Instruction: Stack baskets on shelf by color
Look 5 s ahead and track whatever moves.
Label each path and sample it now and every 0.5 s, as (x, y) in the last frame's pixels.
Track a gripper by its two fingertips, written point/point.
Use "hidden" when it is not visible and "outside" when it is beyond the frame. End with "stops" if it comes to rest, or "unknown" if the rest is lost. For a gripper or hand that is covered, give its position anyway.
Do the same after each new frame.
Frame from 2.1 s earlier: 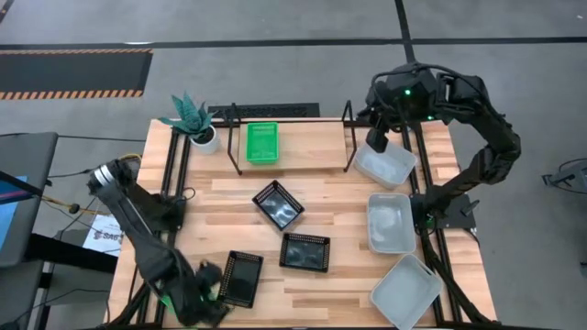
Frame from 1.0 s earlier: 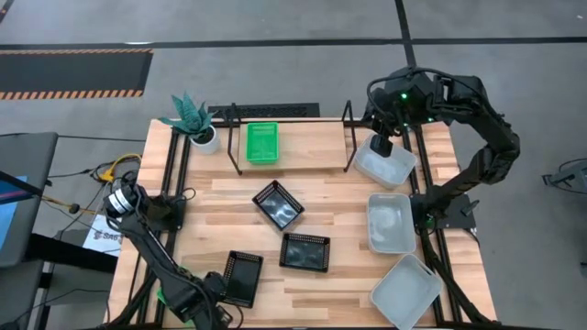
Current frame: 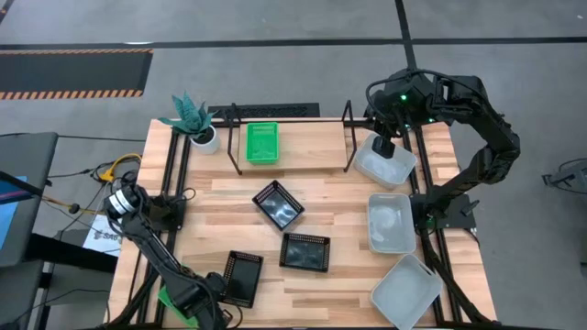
green plastic basket: (183, 300) (209, 296) (239, 243) (260, 159) (278, 94) (284, 108) (273, 121) (262, 129) (260, 134) stops
robot's left gripper: (207, 313)/(207, 313) (213, 326)/(213, 326) (248, 232)/(248, 232) (271, 140)/(271, 140) (282, 122)/(282, 122) (290, 135)/(290, 135) (262, 146)/(262, 146) (262, 151)/(262, 151) stops
robot's right gripper: (363, 129)/(364, 124) (365, 128)/(366, 123) (373, 125)/(375, 120) (374, 125)/(376, 120) (372, 125)/(374, 120) stops

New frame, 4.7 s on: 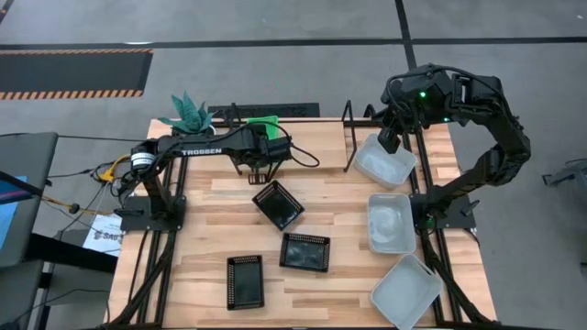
green plastic basket: (261, 138) (260, 136) (260, 136) (260, 137) (259, 136) (258, 136) (258, 137) (258, 138) (256, 139) (252, 140) (249, 140)
robot's left gripper: (260, 153)/(260, 155) (257, 148)/(257, 151) (245, 149)/(245, 152) (255, 153)/(255, 157) (263, 157)/(264, 160) (261, 147)/(264, 158) (264, 145)/(266, 155) (261, 149)/(263, 158) (261, 152)/(262, 152) (257, 153)/(257, 153) (251, 153)/(251, 153)
robot's right gripper: (368, 124)/(371, 120) (369, 125)/(371, 120) (370, 125)/(372, 121) (371, 131)/(373, 127) (370, 134)/(372, 129) (368, 141)/(371, 136) (368, 147)/(370, 142) stops

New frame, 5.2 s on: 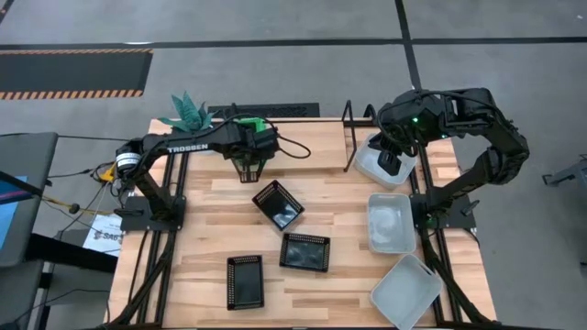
grey plastic basket: (391, 223) (391, 223) (391, 223) (391, 223) (391, 223) (377, 222) (359, 221) (344, 219) stops
robot's left gripper: (253, 155)/(253, 155) (256, 158)/(256, 159) (264, 148)/(267, 156) (306, 144)/(310, 152) (309, 149)/(314, 161) (310, 148)/(313, 161) (310, 154)/(313, 166) (300, 160)/(302, 172) (312, 173)/(313, 187) (323, 179)/(325, 192) (324, 188)/(327, 200)
robot's right gripper: (368, 148)/(370, 144) (368, 148)/(370, 144) (368, 148)/(370, 144) (368, 145)/(371, 142) (385, 195)/(392, 192) (372, 219)/(381, 217) (357, 225)/(364, 223) (323, 217)/(327, 213) (350, 202)/(354, 199) (355, 199)/(359, 196) (356, 203)/(361, 199)

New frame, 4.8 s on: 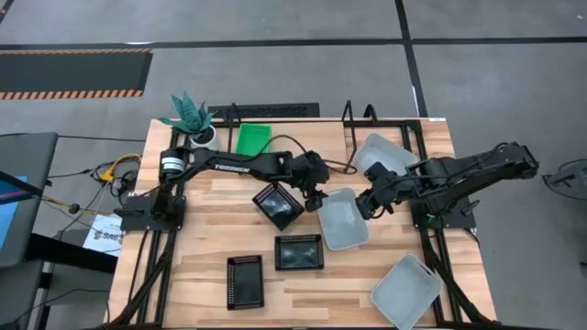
black perforated basket: (299, 252) (297, 253) (286, 255) stops
grey plastic basket: (341, 219) (340, 219) (334, 219) (332, 213) (318, 184) (304, 147) (300, 139) stops
robot's left gripper: (325, 183)/(328, 196) (321, 185)/(323, 196) (321, 191)/(321, 191) (327, 184)/(327, 184) (309, 149)/(309, 149) (291, 111)/(291, 111) (288, 119)/(288, 119) (284, 113)/(285, 114) (284, 103)/(287, 113) (289, 83)/(294, 94) (305, 97)/(309, 109)
robot's right gripper: (355, 201)/(359, 198) (357, 208)/(361, 204) (359, 215)/(363, 211) (360, 214)/(365, 210) (361, 213)/(366, 208) (362, 209)/(366, 205) (361, 205)/(365, 201) (361, 205)/(366, 201) (359, 207)/(367, 200) (363, 204)/(371, 198) (377, 194)/(387, 187)

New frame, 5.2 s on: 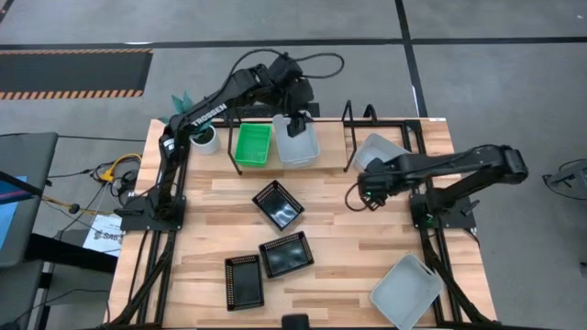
grey plastic basket: (385, 161) (385, 161) (385, 161) (385, 161) (385, 161) (385, 163) (385, 163) (385, 163) (385, 163) (385, 164) (382, 174)
robot's left gripper: (310, 108)/(312, 121) (312, 121)/(314, 133) (308, 119)/(309, 132) (289, 125)/(288, 141) (274, 129)/(271, 147) (274, 127)/(272, 144) (274, 127)/(271, 145) (278, 131)/(277, 148) (288, 148)/(289, 162) (291, 153)/(293, 168) (286, 152)/(288, 167)
robot's right gripper: (378, 190)/(387, 182) (383, 183)/(390, 174) (386, 178)/(393, 169) (386, 180)/(393, 171) (385, 187)/(393, 177) (389, 194)/(396, 186) (378, 232)/(385, 227) (342, 243)/(346, 237) (358, 223)/(364, 216) (378, 175)/(388, 171) (370, 188)/(379, 186)

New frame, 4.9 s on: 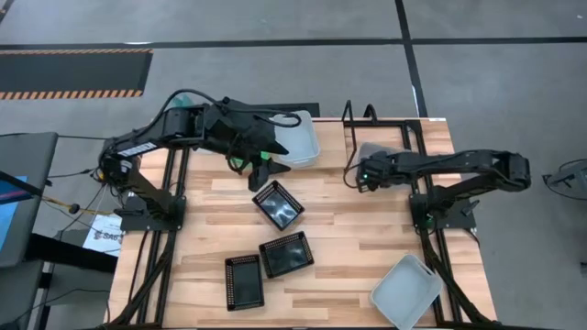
grey plastic basket: (384, 165) (368, 198) (357, 208) (358, 208) (358, 208) (358, 208) (356, 206) (347, 196) (350, 194) (336, 196) (322, 197)
robot's left gripper: (288, 153)/(290, 168) (283, 149)/(285, 165) (293, 159)/(295, 174) (329, 185)/(331, 199) (330, 220)/(328, 233) (350, 212)/(349, 227) (330, 222)/(328, 235) (316, 186)/(316, 199) (315, 152)/(322, 167) (311, 162)/(317, 177) (304, 168)/(310, 184)
robot's right gripper: (371, 181)/(380, 178) (350, 225)/(358, 222) (339, 233)/(345, 228) (379, 251)/(387, 247) (399, 258)/(407, 256) (399, 256)/(407, 254) (399, 256)/(407, 254) (401, 251)/(409, 249) (388, 195)/(396, 194) (388, 182)/(395, 181) (345, 217)/(350, 215)

